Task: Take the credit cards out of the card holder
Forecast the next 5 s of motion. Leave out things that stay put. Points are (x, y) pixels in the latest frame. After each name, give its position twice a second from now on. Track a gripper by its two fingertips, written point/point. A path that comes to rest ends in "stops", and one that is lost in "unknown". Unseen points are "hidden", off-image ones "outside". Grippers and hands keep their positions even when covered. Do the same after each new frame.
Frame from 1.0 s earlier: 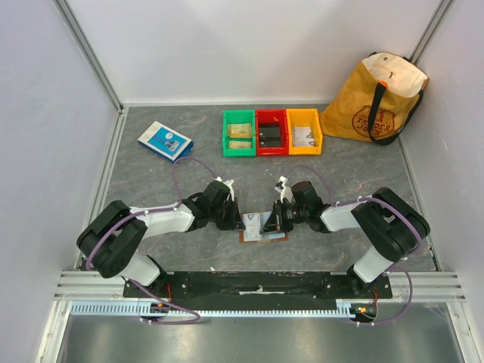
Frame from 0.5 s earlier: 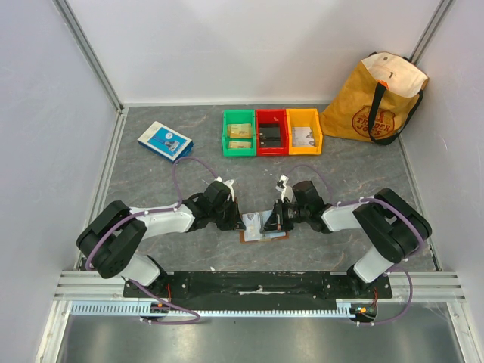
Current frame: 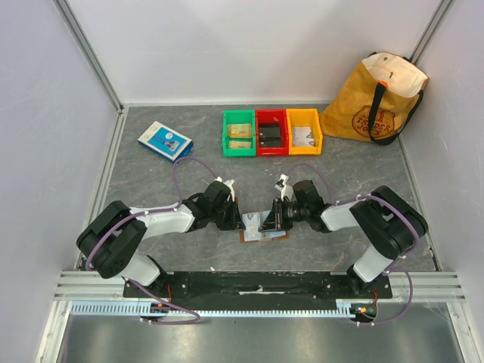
white credit card: (253, 227) (255, 226) (257, 226) (260, 226) (261, 225) (262, 225) (267, 222) (277, 211) (282, 197) (286, 193) (279, 192)
robot's left gripper: (244, 228)/(244, 228) (245, 228)/(245, 228) (244, 229)/(244, 229) (243, 228)/(245, 228) (254, 225)/(254, 225) (254, 226)/(254, 226) (253, 226)/(254, 226) (239, 218)/(251, 217) (254, 207)/(266, 209) (271, 202)/(277, 204) (277, 198)/(277, 198)
robot's right gripper: (259, 230)/(260, 230) (262, 228)/(262, 228) (266, 228)/(266, 228) (269, 228)/(269, 228) (269, 228)/(269, 228) (265, 220)/(270, 219) (270, 218)/(270, 218) (282, 207)/(282, 207) (290, 194)/(290, 194) stops

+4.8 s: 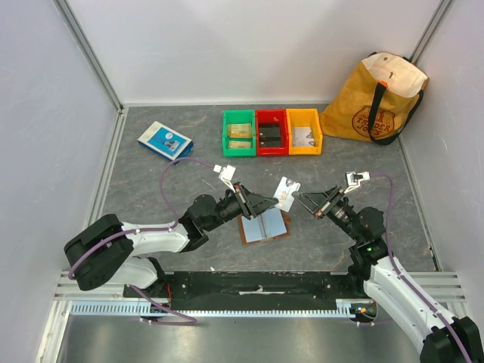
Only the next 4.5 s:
white credit card: (287, 194) (263, 188) (261, 203) (261, 211) (263, 198) (291, 161) (301, 141) (302, 137) stops
robot's left gripper: (277, 199)/(277, 199) (253, 193)/(253, 193) (248, 205)/(248, 205) (251, 211)/(251, 211) (240, 191)/(249, 201) (166, 164)/(193, 166) (148, 168)/(176, 165) (142, 168)/(170, 164) (138, 170)/(166, 165) (122, 179)/(150, 172)
robot's right gripper: (293, 193)/(293, 193) (283, 196)/(288, 195) (277, 205)/(281, 197) (276, 208)/(277, 202) (273, 200)/(273, 200) (302, 160)/(302, 160) (318, 134)/(318, 134) (303, 142)/(308, 144) (327, 119)/(351, 125) (365, 138)/(395, 146)

